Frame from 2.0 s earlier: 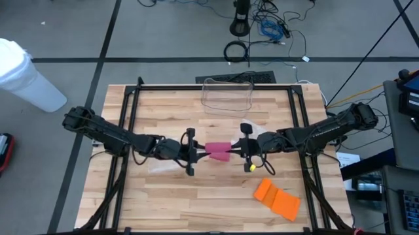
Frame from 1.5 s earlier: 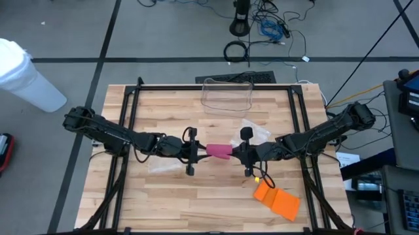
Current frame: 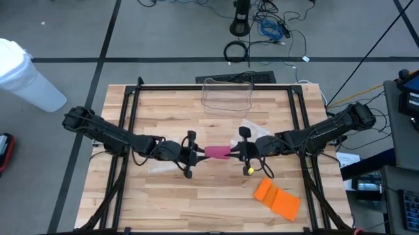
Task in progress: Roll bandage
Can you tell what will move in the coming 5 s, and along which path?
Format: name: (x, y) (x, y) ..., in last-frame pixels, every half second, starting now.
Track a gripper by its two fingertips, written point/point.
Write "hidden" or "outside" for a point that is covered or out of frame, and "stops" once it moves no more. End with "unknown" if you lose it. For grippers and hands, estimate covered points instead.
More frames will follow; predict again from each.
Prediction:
robot's left gripper: (211, 152)/(210, 156) (213, 152)/(212, 158) (213, 154)/(213, 155) (212, 154)/(212, 155) (210, 156)/(210, 157) (211, 158)/(210, 165) (213, 153)/(212, 159) (212, 153)/(212, 154) (211, 152)/(211, 153) (213, 146)/(213, 152) (213, 145)/(213, 150)
robot's right gripper: (224, 152)/(224, 151) (227, 152)/(227, 152) (227, 154)/(227, 153) (226, 158)/(226, 155) (224, 160)/(224, 157) (226, 156)/(226, 156) (227, 151)/(227, 150) (226, 157)/(226, 154) (224, 160)/(224, 157) (226, 150)/(226, 149) (227, 149)/(226, 148)

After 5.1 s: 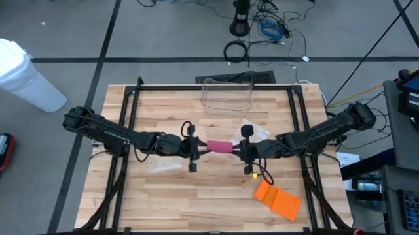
robot's left gripper: (213, 145)/(213, 149) (213, 148)/(213, 150) (212, 151)/(211, 153) (212, 153)/(212, 155) (213, 152)/(212, 160) (213, 144)/(213, 150) (212, 146)/(212, 148) (211, 148)/(211, 149) (212, 146)/(212, 154) (213, 143)/(213, 151) (213, 145)/(213, 148)

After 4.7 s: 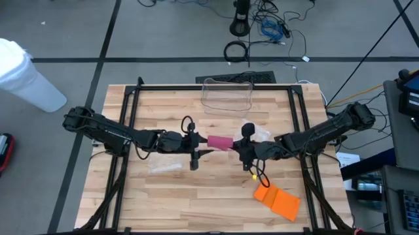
pink bandage: (221, 142) (220, 146) (220, 148) (220, 150) (220, 151) (221, 152) (221, 150) (222, 149) (221, 147) stops
robot's left gripper: (213, 143)/(214, 151) (213, 149)/(213, 149) (213, 151)/(212, 152) (212, 152)/(212, 153) (212, 150)/(212, 151) (214, 157)/(213, 162) (215, 150)/(215, 155) (214, 150)/(214, 151) (214, 148)/(214, 149) (213, 152)/(212, 156) (214, 146)/(213, 157)
robot's right gripper: (228, 143)/(228, 143) (228, 145)/(228, 145) (227, 158)/(226, 155) (225, 159)/(225, 156) (227, 157)/(227, 154) (229, 155)/(228, 154) (229, 151)/(229, 151) (229, 154)/(229, 150) (229, 154)/(229, 150) (227, 149)/(227, 148) (228, 147)/(228, 147)

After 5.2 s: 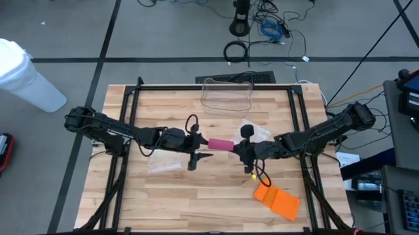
robot's right gripper: (228, 147)/(228, 147) (228, 152)/(228, 149) (228, 157)/(227, 152) (227, 153)/(227, 152) (229, 147)/(229, 147) (228, 147)/(228, 147) (228, 157)/(228, 154) (227, 160)/(227, 152) (226, 150)/(226, 150) (228, 144)/(228, 144) (228, 147)/(228, 146)

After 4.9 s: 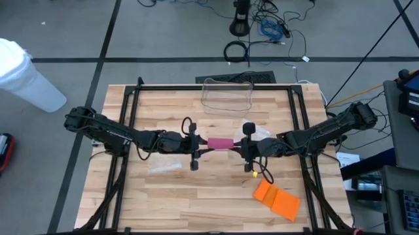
pink bandage: (221, 144) (221, 148) (219, 151) (221, 151) (221, 148) (220, 148) (220, 151) stops
robot's left gripper: (215, 145)/(215, 150) (215, 148)/(215, 149) (214, 152)/(214, 153) (215, 156)/(214, 161) (216, 148)/(215, 156) (214, 152)/(214, 153) (214, 154)/(214, 155) (213, 157)/(213, 159) (215, 153)/(213, 163) (215, 151)/(215, 157) (214, 152)/(214, 153)
robot's right gripper: (228, 146)/(228, 145) (228, 156)/(228, 151) (227, 158)/(226, 152) (227, 151)/(227, 150) (228, 147)/(228, 147) (227, 151)/(227, 150) (228, 162)/(227, 155) (227, 156)/(227, 154) (227, 152)/(227, 152) (228, 151)/(228, 151) (229, 156)/(228, 154)

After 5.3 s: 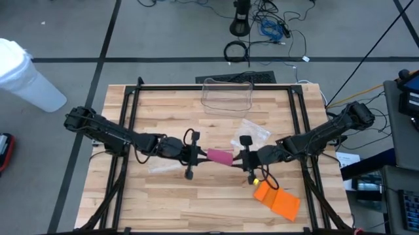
pink bandage: (220, 157) (218, 157) (218, 154) (217, 150) (215, 144) (213, 138) (209, 131) (203, 123) (203, 125) (203, 128) (201, 129)
clear plastic bag: (250, 135) (250, 135) (250, 135) (250, 135) (250, 135) (250, 135) (250, 135) (250, 135) (241, 147) (231, 166) (226, 177)
robot's left gripper: (214, 155)/(213, 156) (212, 152)/(212, 154) (212, 150)/(212, 152) (214, 154)/(214, 156) (214, 149)/(214, 153) (210, 142)/(210, 143) (204, 133)/(204, 133) (198, 126)/(198, 127) (199, 132)/(199, 133) (198, 130)/(199, 131) (193, 131)/(193, 131)
robot's right gripper: (228, 167)/(228, 164) (226, 166)/(226, 163) (225, 167)/(224, 158) (224, 156)/(224, 155) (225, 152)/(225, 150) (233, 154)/(235, 144) (239, 153)/(243, 146) (244, 148)/(246, 145) (237, 154)/(237, 154) (230, 183)/(230, 180) (231, 179)/(231, 171)

